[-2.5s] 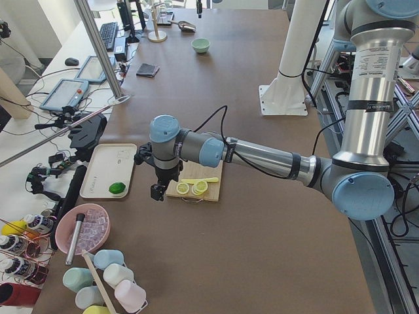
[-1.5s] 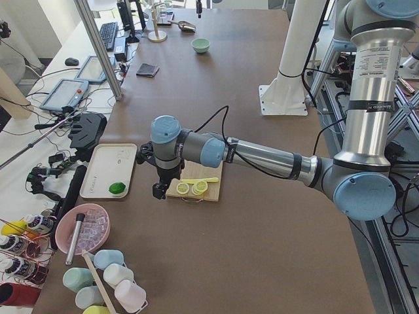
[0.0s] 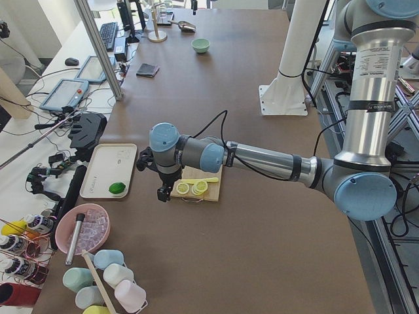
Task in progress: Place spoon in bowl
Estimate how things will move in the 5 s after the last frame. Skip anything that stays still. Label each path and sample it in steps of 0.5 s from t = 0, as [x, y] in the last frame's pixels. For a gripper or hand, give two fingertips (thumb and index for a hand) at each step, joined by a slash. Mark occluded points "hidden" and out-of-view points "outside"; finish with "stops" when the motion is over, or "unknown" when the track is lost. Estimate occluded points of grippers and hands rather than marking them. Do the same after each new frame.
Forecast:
green bowl: [200, 45] [200, 45] [200, 45] [200, 45] [199, 48] [198, 53] [203, 73] [208, 85] [213, 92] [216, 97] [216, 97]
left gripper: [163, 202]/[168, 201] [162, 198]/[167, 197] [162, 194]/[167, 193] [164, 191]/[169, 189] [167, 183]/[171, 181] [170, 172]/[174, 172] [180, 157]/[182, 155] [187, 153]/[188, 151] [192, 154]/[192, 151] [195, 154]/[195, 151] [195, 153]/[195, 151]
right gripper: [194, 15]/[195, 14] [195, 25]/[196, 24] [197, 35]/[198, 34] [199, 40]/[199, 38] [199, 45]/[199, 42] [198, 50]/[198, 47] [205, 70]/[205, 67] [209, 81]/[209, 78] [213, 87]/[213, 84] [215, 89]/[215, 87] [211, 83]/[212, 81]
human hand on the left: outside outside outside outside outside outside [63, 32]/[62, 37] [76, 30]/[77, 34] [95, 27]/[99, 30] [103, 27]/[108, 29] [81, 30]/[84, 33]

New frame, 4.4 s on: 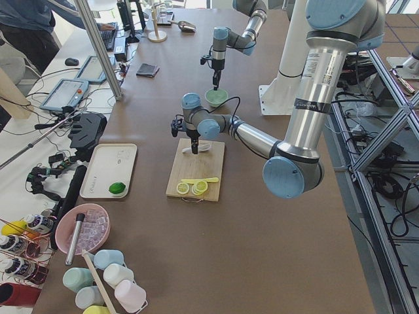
white spoon: [198, 148] [198, 148] [198, 148] [197, 141] [198, 126] [202, 113] [208, 105] [212, 99] stops
left gripper: [195, 154]/[195, 151] [195, 153]/[195, 151] [195, 152]/[195, 150] [194, 144]/[194, 142] [195, 129]/[195, 127] [198, 114]/[198, 112] [203, 104]/[203, 102] [203, 98]/[203, 96] [184, 112]/[186, 110] [182, 139]/[184, 137] [179, 166]/[182, 163]
right gripper: [215, 91]/[215, 88] [212, 85]/[213, 82] [209, 79]/[211, 77] [207, 76]/[209, 74] [204, 70]/[206, 68] [202, 60]/[204, 58] [202, 48]/[203, 46] [201, 38]/[202, 36] [202, 29]/[203, 28] [204, 24]/[205, 23] [206, 19]/[207, 18]
human hand on the left: [109, 26]/[115, 27] [87, 29]/[90, 32] [64, 33]/[66, 37] [38, 38]/[37, 43] outside outside outside [22, 48]/[20, 53] [26, 50]/[24, 55] [33, 45]/[31, 50] [40, 40]/[38, 45]
human hand on the right: outside outside outside outside [49, 32]/[52, 35] [54, 33]/[57, 36] [62, 29]/[65, 32] [66, 26]/[70, 29] [60, 30]/[67, 34] [75, 27]/[83, 30] [90, 25]/[99, 26]

